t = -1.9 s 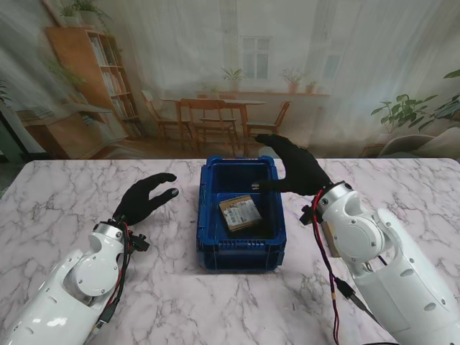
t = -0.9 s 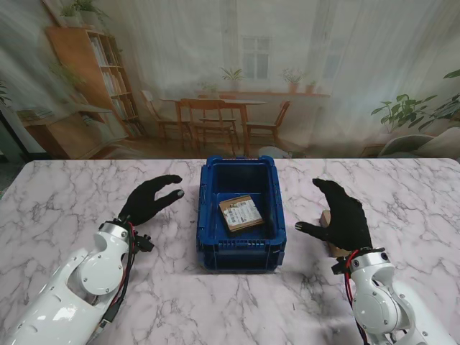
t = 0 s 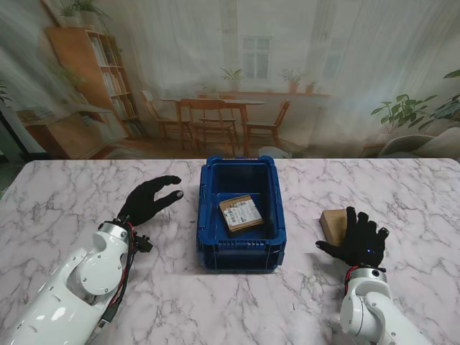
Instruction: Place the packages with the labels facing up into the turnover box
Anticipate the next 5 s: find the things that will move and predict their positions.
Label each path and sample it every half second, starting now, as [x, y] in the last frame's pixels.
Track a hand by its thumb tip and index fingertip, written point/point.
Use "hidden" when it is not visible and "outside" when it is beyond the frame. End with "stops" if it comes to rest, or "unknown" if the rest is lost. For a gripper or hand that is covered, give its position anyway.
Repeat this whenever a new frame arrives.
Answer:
brown cardboard package with white label: [341, 233] [341, 233] [341, 231] [342, 225] [334, 199] [301, 190] [269, 188] [245, 192] [240, 196] stops
left hand: [183, 193]/[180, 180] [183, 193]/[180, 180] [183, 194]/[181, 181] [183, 195]/[182, 182] [178, 186]/[178, 170] [185, 191]/[186, 155] [203, 205]/[212, 149] [216, 212]/[233, 158] [224, 211]/[243, 173] [226, 211]/[247, 170] [218, 203]/[243, 170]
right hand: [316, 244]/[350, 208] [323, 244]/[360, 215] [325, 247]/[360, 224] [330, 240]/[363, 216] [324, 220]/[356, 191] [296, 213]/[322, 177] [267, 211]/[288, 174] [246, 213]/[260, 173] [240, 214]/[256, 176] stops

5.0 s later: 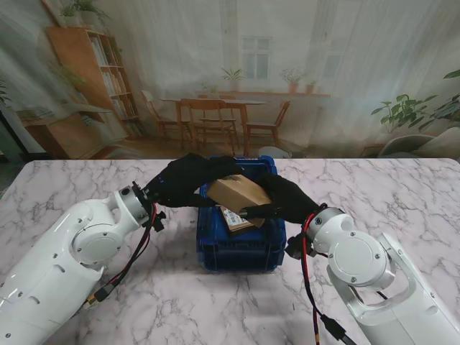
brown cardboard package with white label: [239, 197] [239, 196] [242, 191] [243, 188] [243, 189] [245, 190] [253, 189] [252, 180] [248, 179] stops
left hand: [218, 203]/[243, 170] [222, 203]/[240, 178] [227, 200]/[235, 170] [229, 198]/[233, 167] [230, 199]/[234, 167] [232, 201]/[235, 169] [226, 183]/[237, 151] [229, 210]/[240, 147] [232, 203]/[244, 142] [235, 201]/[249, 143] [236, 198]/[248, 151]
right hand: [239, 213]/[257, 177] [240, 207]/[256, 178] [247, 197]/[258, 169] [254, 202]/[263, 163] [257, 210]/[266, 164] [254, 206]/[263, 170] [257, 200]/[277, 170] [254, 185]/[277, 161] [251, 182]/[275, 160] [249, 183]/[274, 163] [249, 184]/[273, 165]

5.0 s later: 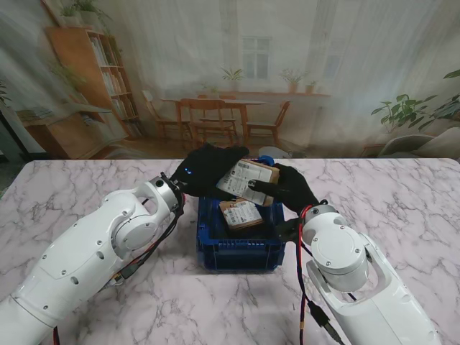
brown cardboard package with white label: [247, 182] [247, 182] [246, 180] [249, 201] [247, 208] [245, 213] [244, 215] [244, 217] [242, 225] [235, 238] [233, 239]
left hand: [236, 198]/[248, 151] [236, 198]/[247, 153] [234, 200]/[243, 154] [235, 220]/[248, 173] [232, 226]/[243, 184] [231, 233]/[241, 190] [230, 235]/[241, 192] [231, 237]/[241, 194] [235, 237]/[242, 195] [235, 233]/[244, 190] [230, 221]/[236, 181]
right hand: [249, 184]/[273, 165] [250, 183]/[274, 165] [255, 175]/[268, 150] [294, 181]/[316, 150] [304, 185]/[327, 157] [303, 188]/[325, 163] [303, 189]/[325, 164] [306, 188]/[330, 163] [307, 187]/[339, 161] [308, 187]/[341, 160] [306, 188]/[336, 162]

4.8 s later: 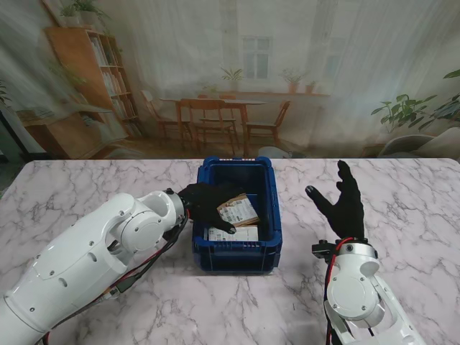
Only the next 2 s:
left hand: [234, 231]/[243, 189] [223, 206]/[227, 170] [206, 185]/[205, 153] [185, 187]/[182, 159] [182, 194]/[178, 174]
right hand: [307, 188]/[339, 161] [304, 188]/[331, 163] [301, 189]/[319, 166] [283, 195]/[290, 171] [279, 199]/[282, 177]

